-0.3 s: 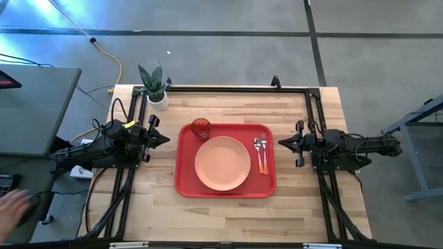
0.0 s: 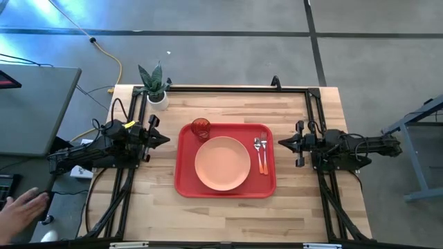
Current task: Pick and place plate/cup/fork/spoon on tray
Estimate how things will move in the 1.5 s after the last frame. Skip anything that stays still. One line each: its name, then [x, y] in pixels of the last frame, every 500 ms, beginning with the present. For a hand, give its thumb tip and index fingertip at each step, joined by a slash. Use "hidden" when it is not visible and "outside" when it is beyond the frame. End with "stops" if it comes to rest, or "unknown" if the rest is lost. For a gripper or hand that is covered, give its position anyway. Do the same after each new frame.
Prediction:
human hand: [10, 198]/[37, 188] [7, 202]/[30, 190] [21, 199]/[32, 201] [26, 198]/[34, 204]

